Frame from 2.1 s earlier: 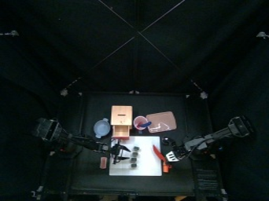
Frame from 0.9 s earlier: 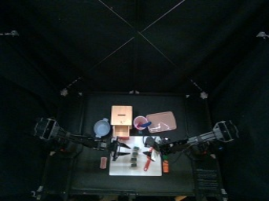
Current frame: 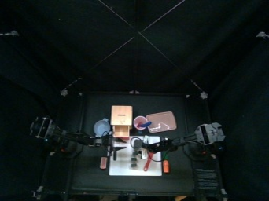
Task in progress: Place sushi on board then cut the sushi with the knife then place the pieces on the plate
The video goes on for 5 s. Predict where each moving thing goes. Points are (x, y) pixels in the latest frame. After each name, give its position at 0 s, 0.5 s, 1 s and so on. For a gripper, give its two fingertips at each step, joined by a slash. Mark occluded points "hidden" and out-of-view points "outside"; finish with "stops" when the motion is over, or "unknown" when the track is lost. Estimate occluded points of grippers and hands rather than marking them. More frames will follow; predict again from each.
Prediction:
dark green sushi piece: (136, 149) (139, 147) (146, 144) (149, 137) (152, 131) (154, 125) stops
dark green sushi piece: (135, 154) (135, 154) (135, 154) (135, 154) (135, 154) (135, 154) (135, 154) (135, 154) (135, 154) (136, 153) (142, 148)
robot's right gripper: (138, 152)/(139, 143) (138, 151)/(139, 143) (143, 147)/(144, 142) (159, 131)/(162, 127) (156, 125)/(159, 122) (154, 127)/(159, 121) (155, 137)/(160, 129) (143, 159)/(144, 149) (137, 158)/(138, 149) (138, 156)/(139, 148) (141, 153)/(142, 146)

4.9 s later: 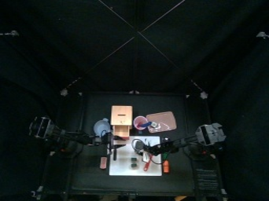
dark green sushi piece: (138, 151) (157, 138) (161, 122) (158, 122) stops
dark green sushi piece: (134, 160) (134, 160) (134, 160) (134, 160) (134, 160) (134, 160) (134, 160) (134, 160) (134, 159) (142, 150) (153, 137)
robot's right gripper: (139, 155)/(140, 148) (156, 141)/(159, 135) (161, 125)/(166, 120) (159, 121)/(164, 117) (157, 124)/(163, 119) (148, 149)/(150, 140) (136, 161)/(137, 152) (136, 162)/(136, 153) (136, 163)/(137, 155) (140, 156)/(141, 150) (158, 134)/(162, 129)

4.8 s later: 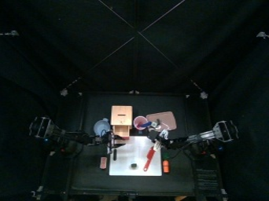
dark green sushi piece: (152, 139) (155, 133) (158, 128) (161, 122) stops
dark green sushi piece: (134, 166) (134, 166) (134, 166) (134, 166) (134, 166) (134, 166) (135, 165) (136, 162) (137, 160) (150, 143) (166, 122)
robot's right gripper: (152, 141)/(154, 136) (163, 128)/(167, 124) (165, 122)/(169, 118) (162, 124)/(168, 119) (151, 146)/(155, 139) (139, 168)/(139, 159) (135, 169)/(135, 160) (135, 170)/(135, 161) (136, 166)/(136, 160) (156, 137)/(159, 132) (168, 123)/(172, 119)

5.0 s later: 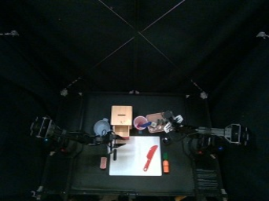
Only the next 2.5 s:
robot's right gripper: (168, 123)/(172, 119) (168, 120)/(172, 116) (166, 123)/(173, 118) (154, 136)/(157, 128) (153, 149)/(154, 140) (157, 156)/(158, 147)

